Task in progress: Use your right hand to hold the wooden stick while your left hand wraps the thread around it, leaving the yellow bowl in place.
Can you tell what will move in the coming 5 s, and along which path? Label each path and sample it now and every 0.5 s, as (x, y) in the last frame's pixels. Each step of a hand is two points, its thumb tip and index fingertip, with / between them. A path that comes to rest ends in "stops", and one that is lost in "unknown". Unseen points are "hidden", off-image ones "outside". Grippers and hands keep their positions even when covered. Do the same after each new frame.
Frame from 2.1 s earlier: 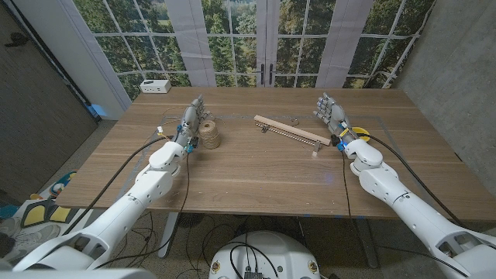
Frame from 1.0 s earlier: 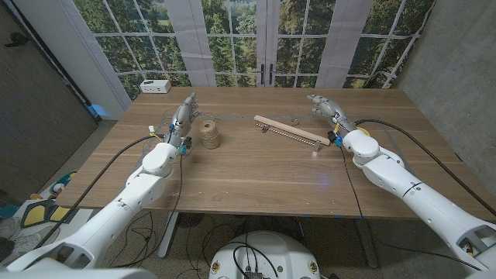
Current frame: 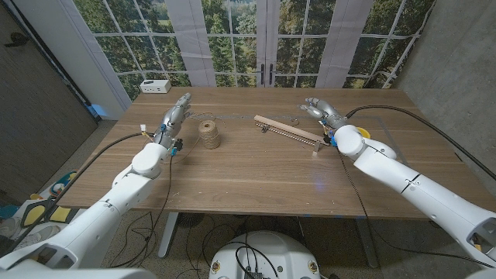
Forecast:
right robot hand: (301, 108)/(305, 99) (301, 110)/(308, 102) (300, 116)/(309, 106) (299, 120)/(309, 111) (300, 125)/(309, 115) (301, 129)/(311, 120) (303, 133)/(312, 123) (303, 135)/(313, 125) (304, 136)/(313, 127) stops

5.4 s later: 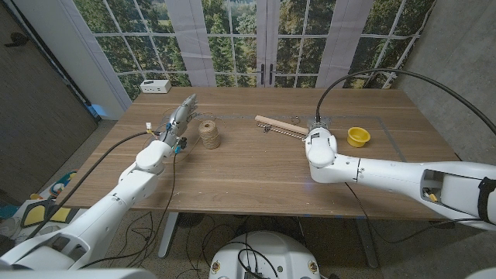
wooden clip hanger: (292, 131) (294, 129) (295, 128) (295, 120) (294, 110) (293, 102) stops
left robot hand: (198, 113)/(195, 94) (200, 113)/(197, 93) (201, 112)/(198, 93) (201, 112)/(198, 92) (199, 112)/(197, 92) (199, 95)/(191, 91) (201, 106)/(185, 96) (202, 117)/(181, 102) (209, 126)/(186, 108) (212, 130)/(195, 110) (216, 134)/(204, 114)
right robot hand: (306, 139)/(311, 126) (310, 138)/(315, 126) (314, 138)/(318, 126) (315, 132)/(319, 120) (315, 123)/(319, 111) (315, 118)/(319, 106) stops

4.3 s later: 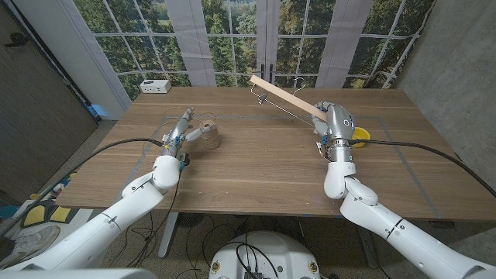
wooden clip hanger: (291, 100) (291, 101) (292, 102) (293, 102) (294, 101) (296, 101) (294, 100) (288, 100) (282, 100) (274, 103) (266, 106)
spool of twine: (209, 135) (209, 135) (209, 134) (208, 134) (205, 126) (200, 111) (196, 95) (191, 78) (189, 62) (197, 51) (205, 39)
left robot hand: (210, 129)/(191, 109) (215, 133)/(200, 113) (217, 136)/(210, 115) (217, 136)/(208, 118) (214, 126)/(201, 112) (212, 112)/(198, 95) (210, 97)/(194, 78) (205, 81)/(192, 61) (202, 66)/(191, 45) (209, 55)/(198, 32) (216, 44)/(204, 19)
right robot hand: (313, 117)/(318, 105) (315, 118)/(319, 106) (315, 118)/(319, 106) (315, 118)/(319, 106) (315, 117)/(320, 106) (317, 117)/(321, 106) (316, 117)/(319, 106) (310, 117)/(314, 106) (305, 117)/(308, 107) (298, 119)/(301, 109) (290, 121)/(293, 110)

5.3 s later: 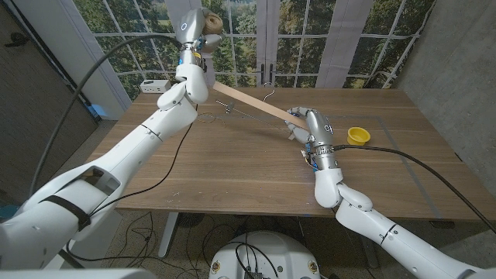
wooden clip hanger: (261, 108) (258, 109) (257, 109) (257, 108) (257, 106) (263, 101) (272, 91) (279, 82) (285, 74) (288, 65) (289, 62)
spool of twine: (210, 33) (226, 30) (239, 32) (245, 38) (251, 43) (248, 60) (246, 72) (246, 84) (243, 95) (235, 101) (229, 100)
left robot hand: (220, 38)/(208, 11) (236, 35)/(224, 8) (252, 35)/(235, 10) (262, 37)/(240, 15) (268, 40)/(243, 23) (262, 52)/(239, 42) (259, 65)/(235, 56) (259, 74)/(235, 69) (254, 85)/(232, 81) (244, 90)/(223, 90) (236, 88)/(215, 92)
right robot hand: (286, 122)/(289, 112) (283, 122)/(285, 112) (282, 122)/(284, 111) (281, 121)/(283, 110) (281, 119)/(282, 108) (284, 115)/(286, 103) (292, 107)/(295, 96) (299, 100)/(303, 90) (304, 96)/(309, 85) (309, 92)/(315, 81) (312, 89)/(318, 79)

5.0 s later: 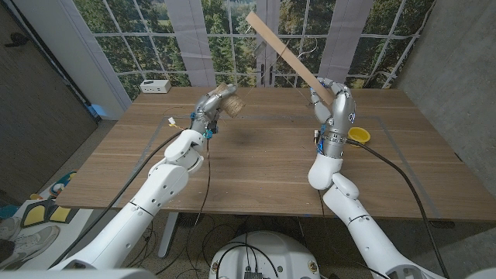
wooden clip hanger: (289, 62) (286, 71) (291, 73) (287, 75) (283, 78) (273, 89) (261, 105) (255, 115) (253, 115) (255, 108) (259, 101)
spool of twine: (229, 100) (225, 95) (217, 90) (214, 81) (212, 71) (211, 58) (218, 42) (232, 30) (243, 30) (249, 42) (251, 55)
left robot hand: (236, 88)/(215, 92) (231, 82)/(212, 87) (223, 77)/(203, 82) (221, 67)/(200, 72) (218, 57)/(198, 63) (220, 43)/(198, 48) (228, 27)/(204, 29) (244, 16)/(217, 15) (258, 15)/(230, 12) (263, 28)/(236, 24) (264, 42)/(239, 38)
right robot hand: (312, 89)/(318, 79) (311, 95)/(316, 85) (314, 99)/(319, 90) (311, 102)/(317, 92) (309, 105)/(315, 94) (302, 111)/(307, 100) (291, 121)/(294, 110) (285, 125)/(286, 115) (283, 124)/(284, 114) (284, 118)/(285, 108) (287, 113)/(288, 102)

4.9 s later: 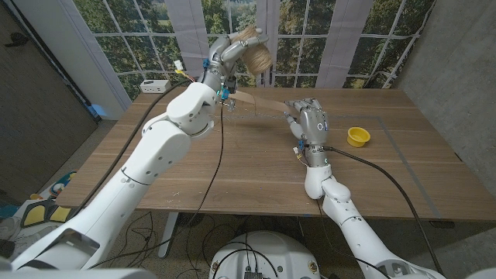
wooden clip hanger: (257, 103) (267, 93) (277, 80) (287, 73) (295, 69) (295, 67) (286, 65) (276, 73) (266, 82) (257, 90) (253, 99)
spool of twine: (253, 51) (243, 71) (237, 88) (228, 98) (215, 105) (203, 105) (202, 99) (201, 88) (199, 77) (200, 64) (210, 47)
left robot hand: (267, 38)/(241, 33) (256, 60)/(230, 56) (251, 76)/(225, 75) (236, 85)/(215, 89) (218, 91)/(201, 98) (205, 91)/(190, 99) (205, 85)/(189, 94) (205, 74)/(187, 81) (205, 62)/(185, 69) (207, 49)/(185, 55) (221, 32)/(194, 37)
right robot hand: (285, 114)/(287, 103) (294, 108)/(295, 97) (304, 98)/(308, 88) (312, 95)/(317, 85) (319, 92)/(324, 82) (319, 91)/(325, 82) (312, 91)/(319, 81) (305, 97)/(311, 86) (299, 103)/(304, 92) (293, 109)/(296, 98) (287, 114)/(289, 103)

